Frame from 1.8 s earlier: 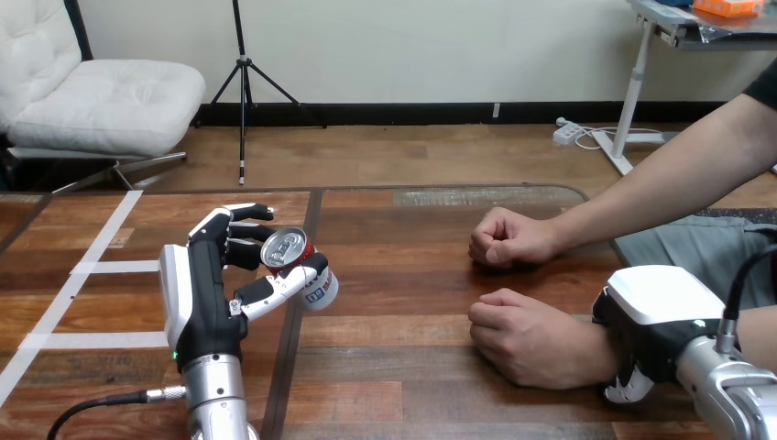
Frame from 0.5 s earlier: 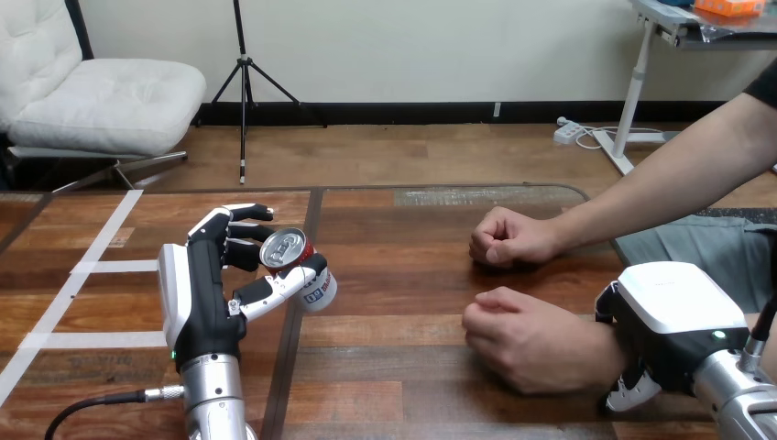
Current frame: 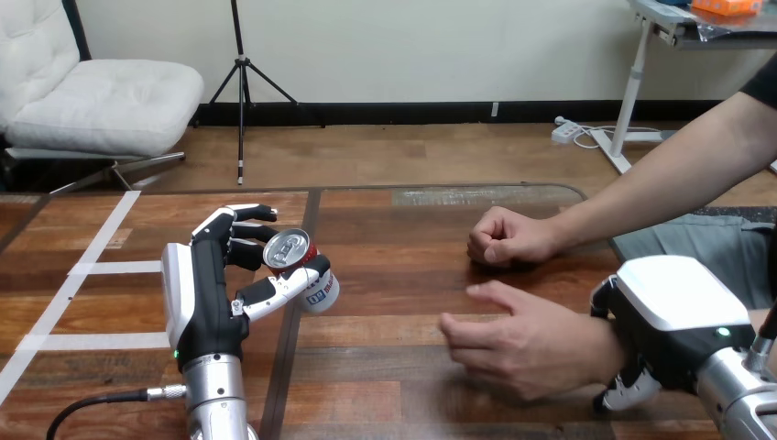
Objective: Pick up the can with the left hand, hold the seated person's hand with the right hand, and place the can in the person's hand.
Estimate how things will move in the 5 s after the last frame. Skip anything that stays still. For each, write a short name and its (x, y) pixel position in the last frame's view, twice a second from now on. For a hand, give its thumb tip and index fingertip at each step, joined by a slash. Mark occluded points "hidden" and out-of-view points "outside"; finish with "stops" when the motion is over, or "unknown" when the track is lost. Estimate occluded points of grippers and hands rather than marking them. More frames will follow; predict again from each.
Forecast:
red and white can: (302, 270) (311, 272) (320, 274) (327, 277) (342, 278) (361, 279) (377, 278) (393, 268) (406, 257) (413, 251) (415, 251)
left robot hand: (327, 260)/(277, 215) (335, 263)/(287, 218) (344, 265)/(296, 219) (352, 268)/(304, 220) (368, 271)/(322, 220) (386, 275)/(343, 221) (404, 275)/(361, 218) (421, 267)/(378, 207) (435, 259)/(393, 194) (443, 254)/(402, 186) (447, 256)/(405, 186)
right robot hand: (597, 405)/(596, 311) (590, 393)/(589, 298) (585, 390)/(583, 292) (579, 387)/(575, 288) (570, 385)/(563, 285) (561, 384)/(551, 282) (551, 381)/(538, 277) (540, 378)/(524, 274) (536, 376)/(517, 271) (533, 371)/(515, 266) (532, 370)/(514, 265)
human hand (person's left, nearer) on the left: (467, 290)/(439, 321) (463, 261)/(413, 311) (457, 250)/(400, 305) (451, 241)/(390, 301) (443, 239)/(378, 307) (435, 237)/(366, 316) (429, 234)/(353, 325) (424, 231)/(343, 327) (426, 221)/(347, 314) (436, 218)/(368, 280) (441, 220)/(379, 259)

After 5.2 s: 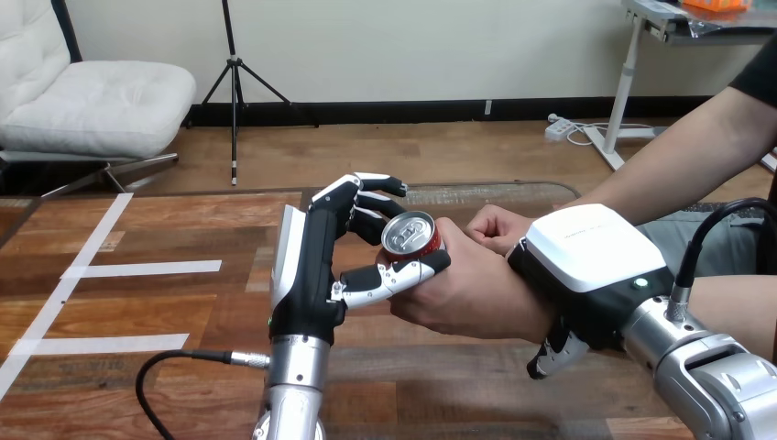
red and white can: (415, 253) (416, 255) (416, 253) (415, 251) (415, 251) (415, 251) (414, 252) (415, 254) (418, 257) (425, 256) (436, 260)
left robot hand: (448, 258)/(406, 188) (449, 261)/(406, 190) (449, 259)/(407, 188) (448, 257)/(406, 184) (448, 257)/(406, 184) (449, 258)/(406, 186) (448, 260)/(406, 186) (448, 261)/(408, 187) (452, 268)/(412, 184) (456, 279)/(412, 186) (453, 288)/(408, 194)
right robot hand: (532, 371)/(514, 265) (530, 372)/(510, 265) (527, 373)/(507, 264) (524, 374)/(499, 260) (522, 375)/(497, 259) (521, 376)/(497, 260) (519, 378)/(496, 260) (516, 379)/(495, 260) (517, 383)/(496, 261) (511, 383)/(496, 256) (511, 380)/(505, 255)
human hand (person's left, nearer) on the left: (441, 220)/(379, 256) (441, 220)/(380, 256) (441, 219)/(378, 255) (439, 217)/(377, 252) (439, 217)/(376, 252) (439, 218)/(375, 253) (439, 219)/(374, 253) (440, 220)/(375, 254) (444, 223)/(379, 255) (451, 224)/(386, 255) (461, 230)/(398, 259)

